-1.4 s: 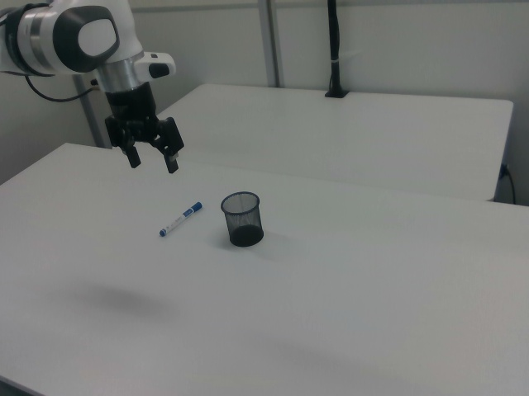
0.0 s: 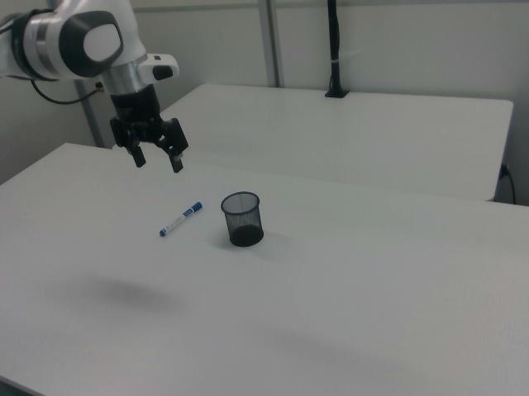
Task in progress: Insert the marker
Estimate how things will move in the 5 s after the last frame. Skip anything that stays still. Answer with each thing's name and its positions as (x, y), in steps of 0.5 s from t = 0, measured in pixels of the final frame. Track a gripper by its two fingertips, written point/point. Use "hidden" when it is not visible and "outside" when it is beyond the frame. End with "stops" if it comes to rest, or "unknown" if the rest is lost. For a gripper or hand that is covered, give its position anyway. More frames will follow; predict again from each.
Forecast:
blue and white marker: (181, 219) (181, 219) (181, 219) (181, 219) (181, 219) (183, 219) (185, 219) (196, 195) (210, 166) (225, 166) (241, 183)
gripper: (179, 170)/(145, 165) (187, 175)/(154, 171) (189, 179)/(160, 172) (187, 196)/(163, 189) (185, 212)/(169, 207) (195, 218)/(183, 214) (193, 217)/(187, 216) (196, 205)/(191, 204) (213, 156)/(209, 154) (241, 169)/(236, 167) (253, 177)/(249, 175)

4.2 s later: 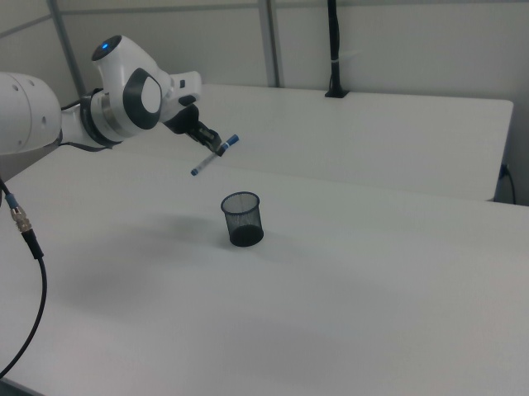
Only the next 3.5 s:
blue and white marker: (215, 155) (231, 172) (246, 189) (247, 202) (246, 211) stops
gripper: (223, 153)/(219, 151) (247, 175)/(243, 173) (255, 181)/(250, 179) (257, 186)/(252, 183) (260, 184)/(244, 175) (218, 170)/(198, 161) (181, 165)/(153, 161) (165, 163)/(130, 162)

